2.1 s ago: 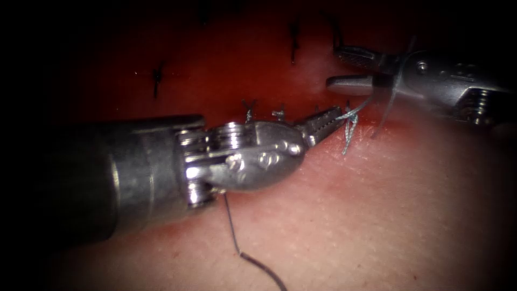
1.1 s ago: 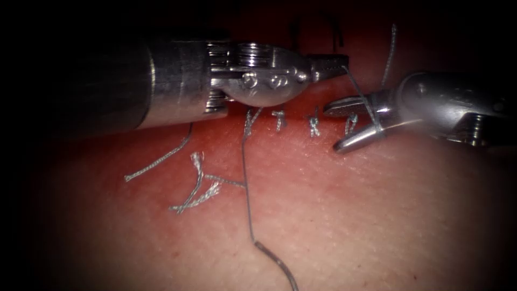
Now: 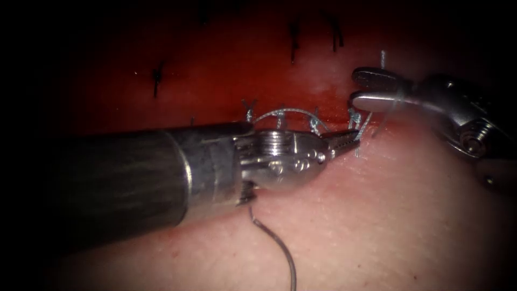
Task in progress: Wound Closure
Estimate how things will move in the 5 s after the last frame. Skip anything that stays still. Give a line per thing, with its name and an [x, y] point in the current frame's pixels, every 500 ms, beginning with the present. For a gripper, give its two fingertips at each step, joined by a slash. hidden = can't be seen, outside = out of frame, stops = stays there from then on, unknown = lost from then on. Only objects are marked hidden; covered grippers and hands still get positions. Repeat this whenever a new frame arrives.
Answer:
curved suture needle: [291, 265] [290, 260] [291, 260] [292, 262] [292, 262] [291, 262] [291, 261] [296, 253] [292, 235] [287, 202] [288, 166]
long braided suture thread: [323, 125] [328, 125] [330, 123] [330, 121] [328, 121] [327, 123] [317, 109] [317, 91] [324, 73] [339, 62] [359, 63]
left gripper: [358, 133]/[359, 144] [370, 126]/[372, 136] [375, 122]/[376, 132] [382, 116]/[383, 125] [377, 116]/[378, 126] [376, 115]/[378, 124] [357, 66]/[358, 76] [357, 27]/[358, 36] outside outside outside
right gripper: [351, 99]/[353, 74] [361, 103]/[369, 81] [366, 94]/[378, 75] [364, 99]/[382, 78] [351, 95]/[372, 74] [364, 82]/[368, 78] [369, 95]/[373, 89] [372, 117]/[377, 111] [376, 136]/[383, 130] [374, 153]/[383, 148] [369, 169]/[379, 164]

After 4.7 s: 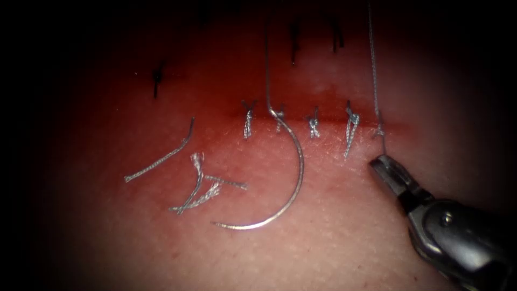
curved suture needle: [287, 188] [289, 152] [281, 155] [273, 158] [251, 210] [234, 254] [231, 262] [231, 264] stops
long braided suture thread: [347, 61] [368, 65] [364, 71] [359, 77] [345, 97] [333, 115] [332, 121] [331, 120] [332, 125] [331, 131] [330, 137]
frayed thread scrap: [196, 200] [196, 200] [196, 202] [195, 204] [178, 227] [165, 245] stops
left gripper: outside outside outside [347, 0]/[349, 6] [333, 56]/[335, 67] [325, 103]/[325, 118] [333, 111]/[334, 124] [335, 105]/[335, 117] [341, 108]/[341, 119] [345, 111]/[345, 122] [347, 117]/[347, 129]
right gripper: [372, 162]/[382, 157] [366, 174]/[377, 168] [353, 205]/[377, 176] [340, 236]/[377, 184] [359, 156]/[376, 129] [370, 89]/[371, 83] [345, 80]/[346, 72] [316, 82]/[315, 71] [322, 126]/[318, 115] [343, 169]/[334, 159] [363, 196]/[344, 186]

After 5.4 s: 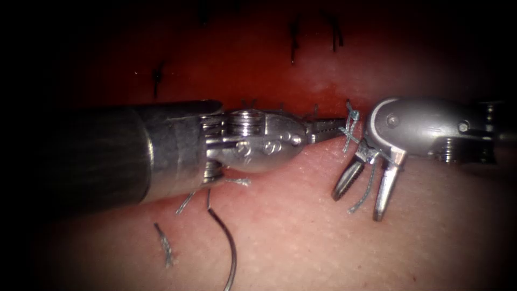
curved suture needle: [233, 266] [232, 267] [230, 271] hidden hidden hidden hidden hidden [168, 285] [188, 274] [208, 264]
long braided suture thread: [327, 140] [318, 150] [301, 177] [310, 209] [323, 223] [325, 225] [321, 216] [302, 173] [283, 130] [295, 115] [311, 110]
left gripper: [345, 120]/[345, 133] [341, 145]/[341, 158] [337, 200]/[337, 212] [340, 245]/[341, 258] outside outside outside outside [359, 74]/[359, 90] [365, 64]/[365, 78] [369, 61]/[369, 73]
right gripper: [377, 219]/[335, 199] [364, 198]/[356, 194] [382, 160]/[375, 156] [379, 116]/[372, 111] [376, 85]/[370, 80] [377, 80]/[372, 74] [380, 79]/[375, 72] [367, 80]/[363, 70] [354, 81]/[351, 68] [349, 100]/[348, 87] [350, 107]/[349, 96]

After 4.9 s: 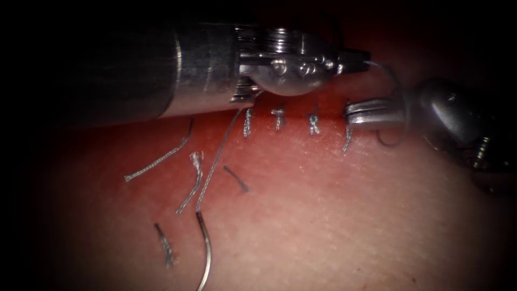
curved suture needle: [208, 264] [209, 266] [213, 271] [217, 272] [218, 272] [218, 271] [216, 270] [214, 269] [210, 267] [206, 260] [212, 240]
long braided suture thread: [311, 109] [313, 115] [323, 125] [333, 125] [333, 125] [338, 129] [336, 129] [334, 129] [326, 123] [318, 102] [326, 81]
frayed thread scrap: [165, 245] [165, 245] [165, 245] [165, 245] [165, 245] [165, 245] [165, 245] [165, 245] [165, 245] [165, 245] [170, 235]
left gripper: [370, 54]/[370, 67] [369, 86]/[369, 97] [389, 109]/[389, 120] [397, 111]/[397, 120] [401, 108]/[401, 119] [409, 117]/[409, 127] [406, 118]/[406, 128] [404, 118]/[404, 128] [392, 107]/[392, 117] [379, 65]/[379, 76] [381, 27]/[381, 38]
right gripper: [347, 119]/[347, 107] [360, 73]/[360, 61] [364, 73]/[368, 65] [392, 80]/[397, 71] [376, 82]/[403, 66] [367, 86]/[403, 75] [372, 80]/[397, 72] [377, 75]/[390, 70] [383, 77]/[389, 73] [377, 100]/[384, 94] [362, 125]/[370, 118]

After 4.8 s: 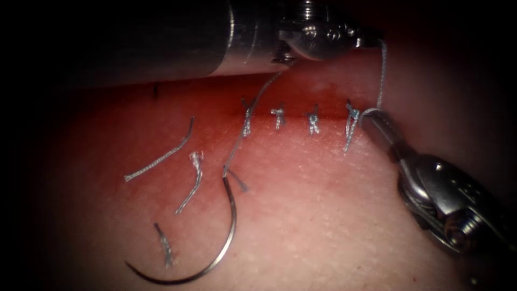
curved suture needle: [206, 252] [220, 222] [235, 192] [249, 162] [243, 162] [241, 169] [236, 172] [235, 172] [235, 172] [207, 183] [179, 194]
long braided suture thread: [323, 85] [331, 75] [339, 66] [347, 57] [368, 65] [368, 69] [368, 69] [368, 69] [368, 71] [323, 102] [279, 133]
frayed thread scrap: [165, 245] [177, 220] [189, 195] [201, 170] [195, 176] [195, 176] [195, 176] [195, 176] [195, 176] hidden hidden
left gripper: [382, 32]/[382, 43] [380, 21]/[380, 31] [377, 11]/[377, 19] [375, 0]/[375, 7] outside outside outside [408, 0]/[408, 7] [420, 2]/[420, 12] [368, 71]/[367, 84] [315, 139]/[314, 157]
right gripper: [362, 120]/[369, 113] [363, 131]/[371, 124] [364, 142]/[373, 135] [365, 153]/[375, 146] [350, 187]/[383, 158] [426, 119]/[452, 85] [368, 120]/[395, 85] [339, 96]/[368, 64] [322, 89]/[352, 58] [355, 84]/[381, 57] [387, 80]/[410, 55]

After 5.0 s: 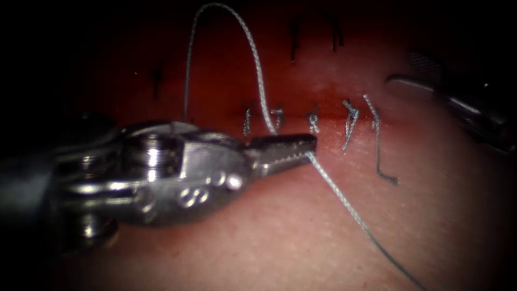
curved suture needle: [179, 194] [165, 230] [136, 242] [123, 242] hidden hidden hidden hidden hidden hidden hidden
long braided suture thread: [279, 133] [134, 199] hidden hidden hidden hidden hidden hidden hidden hidden hidden
left gripper: [315, 139]/[314, 157] [186, 158]/[136, 97] outside [125, 56]/[161, 211] [355, 116]/[370, 207] [378, 136]/[387, 202] [399, 155]/[402, 196] [396, 170]/[397, 186] [399, 150]/[400, 163] [408, 157]/[409, 170] [408, 157]/[409, 170]
right gripper: [387, 80]/[410, 55] [397, 78]/[412, 59] [401, 80]/[414, 64] [412, 94]/[424, 73] [436, 109]/[448, 82] [433, 109]/[443, 82] [430, 109]/[438, 84] [424, 109]/[428, 98] [394, 146]/[391, 103] [364, 154]/[358, 103] [343, 157]/[334, 108]

